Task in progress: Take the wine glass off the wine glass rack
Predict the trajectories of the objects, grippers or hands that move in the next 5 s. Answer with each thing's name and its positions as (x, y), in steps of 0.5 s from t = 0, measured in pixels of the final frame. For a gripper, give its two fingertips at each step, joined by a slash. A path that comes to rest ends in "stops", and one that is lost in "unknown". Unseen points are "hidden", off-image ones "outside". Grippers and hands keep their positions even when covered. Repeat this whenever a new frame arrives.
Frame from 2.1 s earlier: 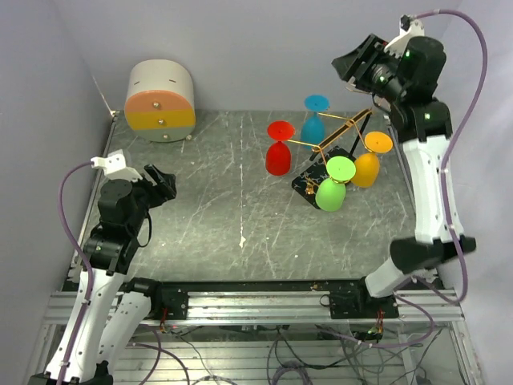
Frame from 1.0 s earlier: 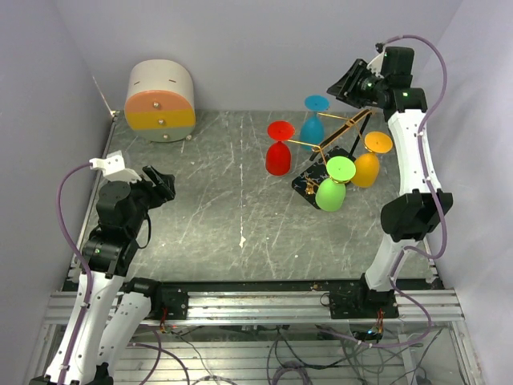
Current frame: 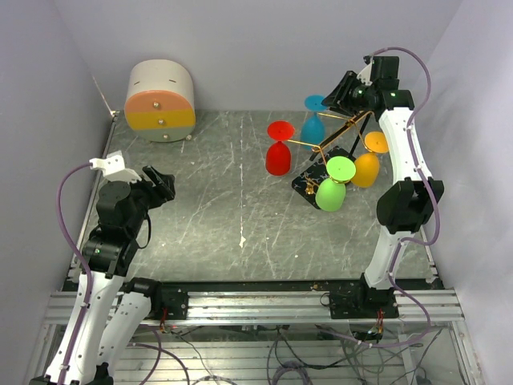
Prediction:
blue wine glass: (314, 122) (313, 122) (313, 122) (313, 121) (317, 120) (319, 120) (322, 118) (338, 120) (323, 95) (283, 84) (238, 141)
robot's left gripper: (152, 182)/(171, 176) (152, 182)/(171, 176) (152, 182)/(171, 176) (152, 182)/(171, 176) (152, 182)/(171, 176) (153, 182)/(172, 177) (153, 182)/(172, 177) (153, 182)/(172, 177) (153, 184)/(174, 177) (151, 185)/(173, 177) (161, 194)/(177, 189)
robot's right gripper: (323, 103)/(330, 108) (322, 94)/(328, 98) (322, 96)/(328, 100) (322, 98)/(327, 101) (321, 94)/(326, 98) (319, 99)/(322, 101) (322, 101)/(322, 101) (341, 102)/(342, 103) (334, 81)/(334, 81) (279, 65)/(279, 65) (223, 166)/(224, 165)

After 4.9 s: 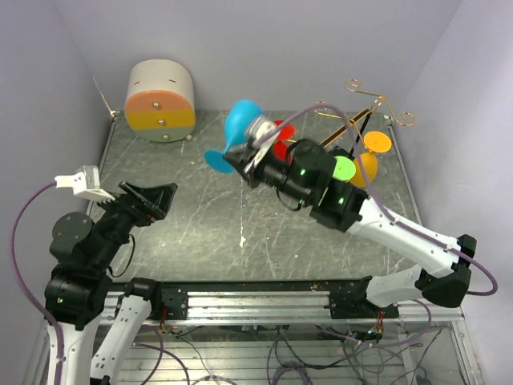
blue wine glass: (236, 135) (249, 170) (240, 181) (230, 190) (227, 193) (223, 204) (218, 202) (216, 205) (216, 203) (216, 192) (216, 155)
robot's left gripper: (157, 189)/(175, 184) (184, 225)/(193, 215) (193, 229)/(200, 216) (197, 225)/(202, 212) (201, 224)/(203, 218) (201, 221)/(201, 221) (194, 217)/(194, 217) (190, 217)/(190, 217) (189, 216)/(189, 216) (187, 216)/(187, 216) (139, 211)/(147, 204)
robot's right gripper: (225, 154)/(226, 153) (228, 205)/(229, 204) (222, 219)/(223, 218) (213, 230)/(214, 229) (202, 236)/(202, 235) (214, 238)/(228, 220) (268, 199)/(281, 189) (228, 160)/(242, 146) (228, 186)/(238, 172) (223, 184)/(224, 183) (224, 139)/(225, 138)

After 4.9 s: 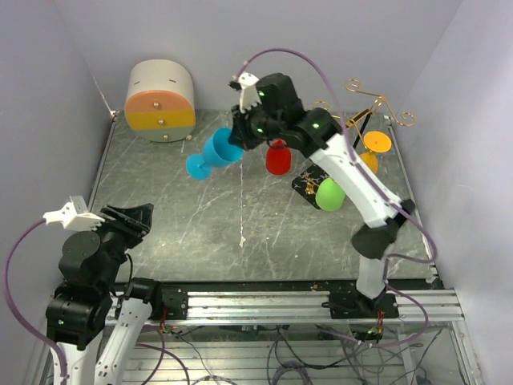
blue wine glass: (217, 152) (204, 172) (197, 181) (197, 178) stops
robot's right gripper: (229, 141)/(230, 140) (214, 162)/(215, 161) (206, 170)/(207, 169) (202, 168)/(212, 162) (233, 121)/(246, 117) (363, 109)/(374, 117) (395, 139)/(404, 149) (386, 145)/(393, 154) (384, 141)/(391, 149) stops

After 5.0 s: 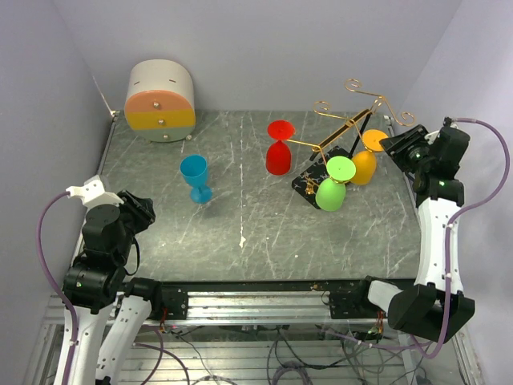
orange wine glass: (367, 158) (369, 158) (373, 156) (380, 154) (385, 155) (378, 153) (371, 150) (390, 146) (396, 115) (319, 88) (256, 130)
robot's left gripper: (139, 205)/(149, 200) (140, 205)/(149, 200) (140, 205)/(149, 200) (140, 205)/(149, 200) (140, 205)/(149, 200) (140, 205)/(149, 200) (140, 205)/(149, 200) (140, 205)/(149, 200) (144, 205)/(159, 198) (176, 196)/(191, 189) (168, 197)/(179, 188)
robot's right gripper: (382, 141)/(388, 148) (383, 135)/(389, 141) (380, 132)/(384, 137) (381, 133)/(382, 134) (391, 137)/(391, 138) (383, 140)/(383, 140) (379, 134)/(379, 134) (399, 129)/(399, 130) (409, 108)/(409, 109) (334, 80)/(334, 80) (245, 138)/(246, 137)

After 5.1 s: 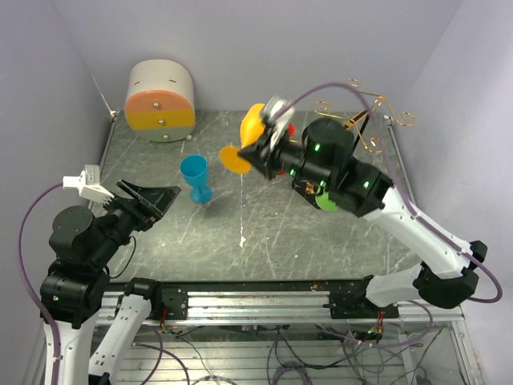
orange wine glass: (248, 138) (248, 162) (235, 169) (233, 176) (232, 185) (226, 191) (224, 199) (223, 202) (221, 201) (222, 182) (226, 174)
robot's left gripper: (168, 196)/(178, 187) (193, 205)/(197, 191) (200, 206)/(202, 192) (204, 208)/(205, 201) (206, 207)/(206, 207) (195, 209)/(195, 209) (190, 215)/(190, 215) (188, 216)/(188, 216) (187, 216)/(187, 216) (154, 209)/(162, 202) (142, 211)/(151, 205)
robot's right gripper: (239, 151)/(239, 150) (229, 194)/(229, 192) (214, 210)/(214, 209) (209, 216)/(209, 215) (216, 233)/(221, 223) (279, 203)/(280, 201) (270, 144)/(271, 143) (237, 173)/(248, 159) (237, 188)/(239, 185) (238, 164)/(239, 163) (241, 170)/(242, 170)

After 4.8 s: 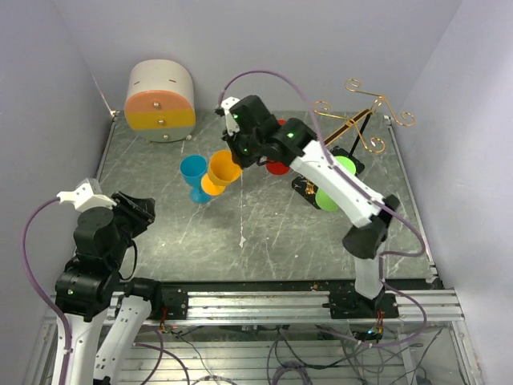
orange wine glass: (222, 172) (231, 177) (226, 176) stops
red wine glass: (279, 148) (279, 148) (279, 148) (279, 148) (279, 148) (279, 148) (279, 149) (279, 150) (286, 146) (290, 142) (296, 140)
robot's right gripper: (235, 160)/(236, 159) (242, 166)/(243, 165) (238, 167)/(239, 167) (232, 160)/(241, 156) (293, 103)/(305, 104) (297, 116)/(304, 119) (291, 122)/(297, 125) (286, 125)/(292, 128) (285, 126)/(289, 127) (280, 126)/(284, 127) (281, 128)/(282, 128)

